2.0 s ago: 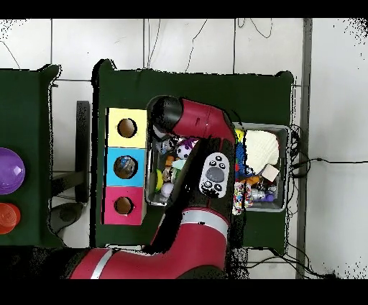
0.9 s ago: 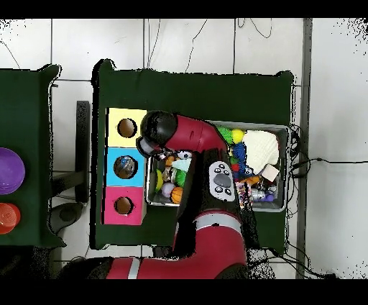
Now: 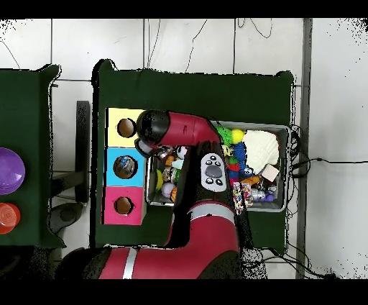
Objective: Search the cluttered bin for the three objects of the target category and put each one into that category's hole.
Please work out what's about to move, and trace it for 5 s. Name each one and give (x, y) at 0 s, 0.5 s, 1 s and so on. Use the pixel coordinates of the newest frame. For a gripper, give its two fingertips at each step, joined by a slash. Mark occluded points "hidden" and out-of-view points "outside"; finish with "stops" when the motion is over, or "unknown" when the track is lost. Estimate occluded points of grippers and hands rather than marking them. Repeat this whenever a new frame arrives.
gripper: (156, 147)/(163, 154) (163, 148)/(171, 155) (170, 152)/(177, 159) (173, 150)/(177, 154) (175, 149)/(175, 149) (172, 151)/(172, 151) (167, 152)/(167, 152) (167, 146)/(167, 146) (165, 136)/(173, 143) (170, 126)/(178, 133) (180, 128)/(188, 135)

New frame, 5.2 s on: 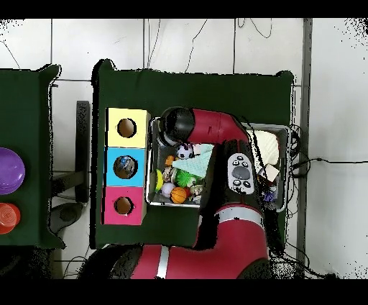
gripper: (181, 130)/(189, 138) (184, 137)/(191, 145) (174, 138)/(182, 145) (170, 138)/(178, 145) (181, 135)/(189, 143) (190, 127)/(198, 136) (188, 121)/(196, 130) (172, 118)/(181, 126) (163, 120)/(172, 128) (164, 128)/(172, 135) (162, 134)/(170, 141)

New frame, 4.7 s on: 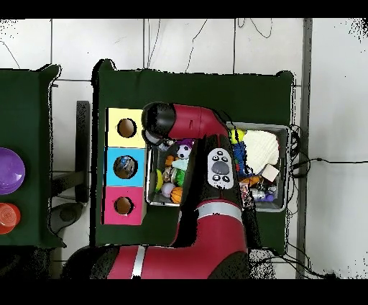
clear plastic bottle: (163, 142) (163, 142) (163, 142) (163, 143) (163, 143) (163, 143) (165, 143) (168, 143) (171, 147) stops
gripper: (163, 131)/(171, 139) (161, 135)/(169, 142) (161, 138)/(169, 145) (160, 142)/(168, 149) (163, 144)/(165, 146) (165, 144)/(165, 144) (169, 142)/(169, 142) (175, 142)/(175, 142) (174, 142)/(174, 142) (171, 140)/(171, 140) (168, 130)/(177, 138)

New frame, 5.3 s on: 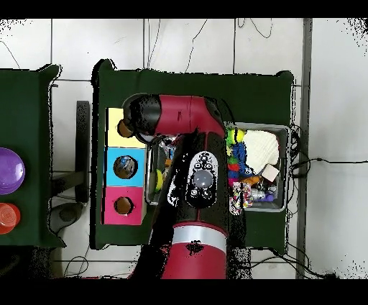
clear plastic bottle: (168, 147) hidden hidden hidden hidden hidden hidden hidden (165, 138) stops
gripper: (168, 128)/(177, 135) (170, 135)/(178, 143) (177, 140)/(182, 151) (191, 136)/(194, 147) (193, 142)/(195, 153) (178, 148)/(180, 158) (173, 149)/(175, 160) (173, 148)/(174, 159) (175, 141)/(177, 152) (179, 142)/(180, 147) (180, 145)/(180, 145)

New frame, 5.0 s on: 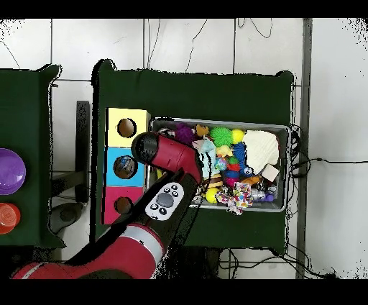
gripper: (180, 145)/(180, 145) (179, 144)/(180, 147) (178, 140)/(179, 151) (176, 142)/(177, 152) (170, 142)/(171, 153) (168, 140)/(169, 151) (170, 143)/(170, 153) (171, 149)/(171, 160) (171, 149)/(171, 159) (172, 148)/(172, 159) (171, 139)/(172, 150)

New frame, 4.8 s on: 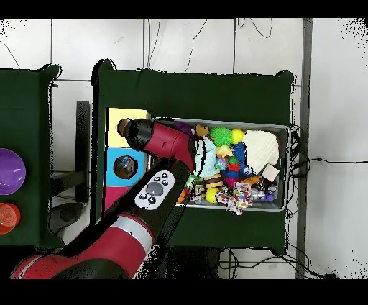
gripper: (171, 142)/(172, 152) (168, 132)/(169, 143) (165, 144)/(166, 154) (166, 147)/(166, 157) (167, 145)/(168, 155) (165, 155)/(165, 165) (160, 166)/(159, 175) (170, 149)/(170, 159) (175, 137)/(176, 147) (173, 144)/(174, 154) (170, 154)/(170, 164)

